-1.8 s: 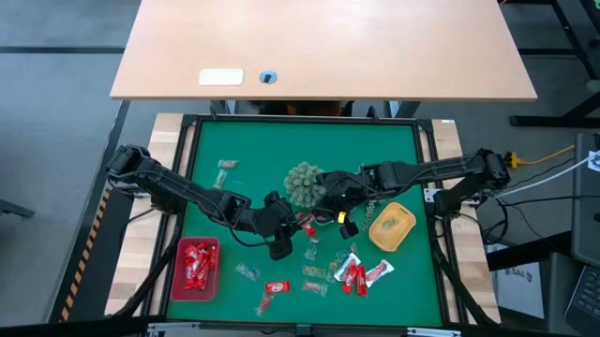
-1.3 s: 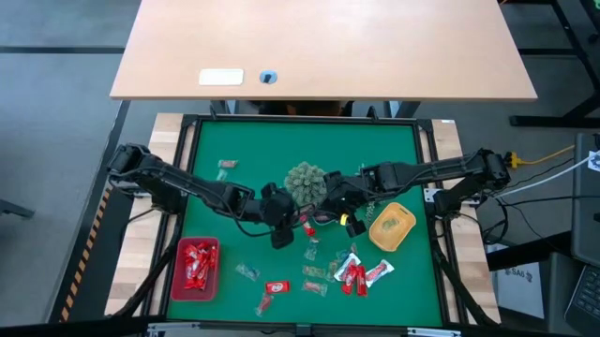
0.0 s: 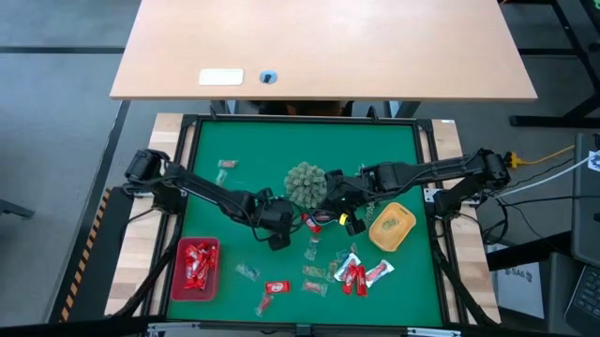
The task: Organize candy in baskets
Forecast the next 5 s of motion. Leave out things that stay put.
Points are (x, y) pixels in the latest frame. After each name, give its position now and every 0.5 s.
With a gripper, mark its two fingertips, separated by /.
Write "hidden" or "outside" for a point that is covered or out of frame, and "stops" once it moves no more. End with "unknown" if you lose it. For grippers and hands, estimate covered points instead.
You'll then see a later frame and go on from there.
robot's left gripper: (283, 213)/(287, 225) (280, 211)/(284, 222) (282, 216)/(284, 219) (296, 239)/(296, 242) (328, 220)/(329, 223) (329, 197)/(331, 203) stops
robot's right gripper: (328, 209)/(328, 209) (329, 209)/(329, 209) (349, 205)/(349, 205) (372, 210)/(372, 210) (375, 248)/(375, 248) (374, 260)/(371, 251) (378, 272)/(373, 258) (384, 280)/(378, 266) (383, 277)/(378, 263) (381, 272)/(377, 262) (383, 264)/(380, 257)

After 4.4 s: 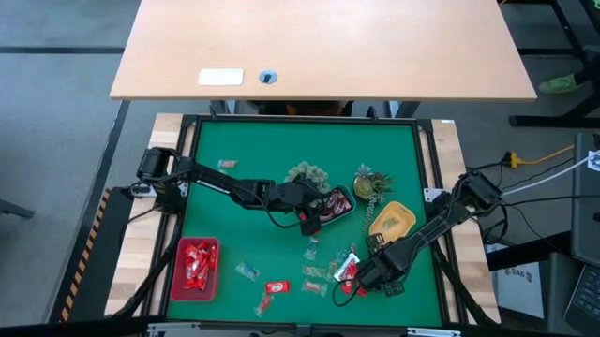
robot's left gripper: (328, 198)/(331, 209) (328, 196)/(332, 207) (329, 194)/(331, 205) (328, 192)/(331, 204) (314, 186)/(316, 198) (275, 180)/(280, 190) (233, 166)/(241, 174) (217, 179)/(226, 186) (216, 184)/(223, 189) (221, 188)/(224, 191) (243, 200)/(246, 203)
robot's right gripper: (381, 273)/(377, 262) (382, 267)/(379, 260) (375, 243)/(372, 237) (357, 211)/(355, 206) (332, 206)/(330, 200) (330, 210)/(328, 204) (331, 213)/(327, 201) (336, 211)/(332, 199) (336, 207)/(333, 194) (336, 207)/(333, 193) (330, 225)/(326, 211)

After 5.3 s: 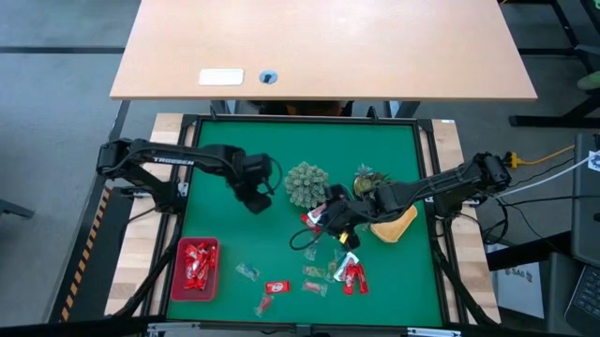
robot's left gripper: (256, 208)/(259, 211) (290, 221)/(291, 224) (296, 223)/(296, 226) (296, 223)/(297, 225) (297, 221)/(298, 223) (296, 218)/(297, 223) (296, 218)/(297, 224) (298, 211)/(300, 217) (294, 201)/(296, 207) (265, 181)/(269, 188) (244, 155)/(248, 162)
robot's right gripper: (325, 227)/(321, 213) (301, 225)/(297, 210) (300, 227)/(295, 212) (297, 222)/(295, 217) (297, 220)/(296, 218) (299, 221)/(298, 219) (335, 216)/(335, 214) (385, 214)/(385, 212) (388, 220)/(387, 215) (387, 223)/(385, 213) (380, 225)/(378, 214)

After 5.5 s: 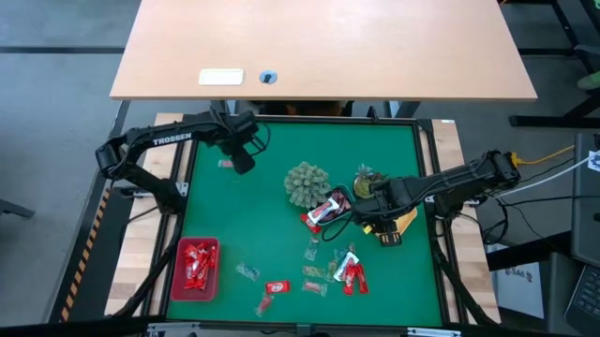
robot's left gripper: (237, 151)/(242, 157) (230, 162)/(235, 168) (234, 158)/(239, 163) (229, 163)/(233, 167) (232, 166)/(232, 166) (256, 173)/(256, 173) (284, 181)/(284, 181) (304, 198)/(304, 198) (305, 213)/(305, 213) stops
robot's right gripper: (379, 225)/(377, 215) (379, 225)/(377, 215) (377, 226)/(375, 215) (377, 226)/(375, 215) (377, 226)/(375, 215) (359, 230)/(357, 219) (327, 226)/(326, 214) (311, 213)/(311, 201) (309, 213)/(309, 201) (304, 216)/(303, 204) (304, 216)/(303, 213)

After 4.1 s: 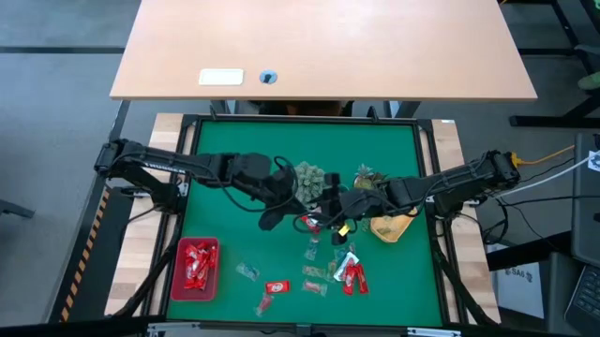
robot's left gripper: (307, 213)/(307, 213) (309, 214)/(309, 214) (310, 212)/(310, 212) (310, 207)/(309, 211) (308, 204)/(307, 211) (299, 211)/(299, 217) (277, 235)/(276, 242) (255, 257)/(254, 265) (252, 264)/(251, 271) stops
robot's right gripper: (308, 215)/(307, 203) (304, 216)/(303, 204) (304, 215)/(303, 214) (311, 216)/(311, 215) (373, 219)/(372, 218) (393, 219)/(393, 216) (394, 222)/(392, 212) (389, 223)/(387, 213) stops

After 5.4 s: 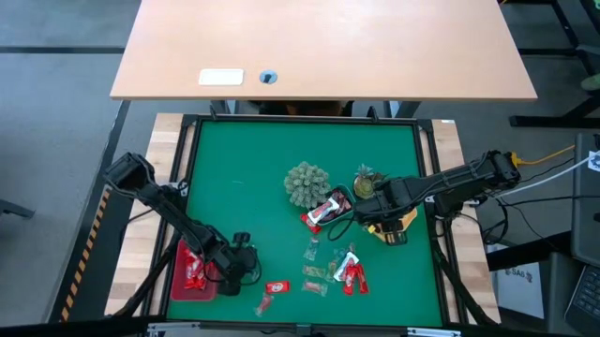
clear-wrapped bluish candy: (249, 271) (271, 258) (292, 246) (310, 238) (317, 234) (317, 234) (318, 234) hidden hidden hidden hidden
robot's left gripper: (251, 268)/(250, 272) (262, 274)/(262, 276) (292, 240)/(292, 242) (315, 227)/(315, 228) (316, 226)/(317, 227) (316, 226)/(317, 227) (315, 224)/(316, 229) (314, 223)/(316, 230) (314, 227)/(315, 234) (295, 264)/(294, 271) (271, 275)/(269, 287)
robot's right gripper: (386, 224)/(384, 214) (368, 230)/(367, 220) (325, 236)/(322, 225) (325, 235)/(320, 224) (322, 231)/(319, 223) (321, 228)/(321, 227) (328, 227)/(328, 227) (379, 220)/(379, 220) (393, 217)/(393, 214) stops

